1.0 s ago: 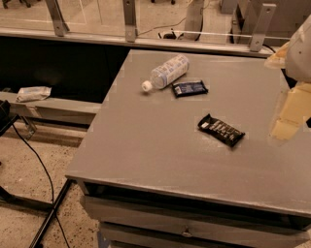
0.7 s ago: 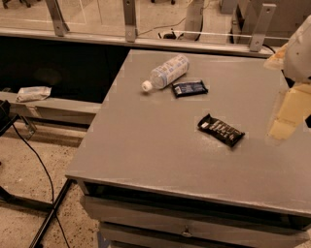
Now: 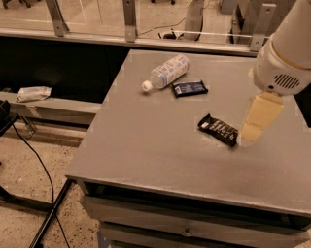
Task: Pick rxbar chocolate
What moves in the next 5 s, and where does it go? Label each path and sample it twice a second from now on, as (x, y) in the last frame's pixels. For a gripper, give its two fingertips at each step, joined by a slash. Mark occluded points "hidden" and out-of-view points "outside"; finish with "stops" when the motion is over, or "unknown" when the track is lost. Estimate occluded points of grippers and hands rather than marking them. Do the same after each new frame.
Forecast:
black chocolate rxbar: (221, 131) (221, 131) (221, 131) (221, 131) (221, 131) (221, 131) (221, 131) (221, 131) (221, 131) (222, 133) (231, 120)
robot gripper: (244, 143)/(252, 74) (241, 159)/(254, 90) (239, 171)/(254, 102) (224, 150)/(237, 90) (198, 127)/(208, 84) (205, 132)/(216, 87) (211, 136)/(224, 91) (215, 146)/(228, 102) (214, 149)/(225, 112) (217, 140)/(222, 128) (227, 127)/(232, 115)

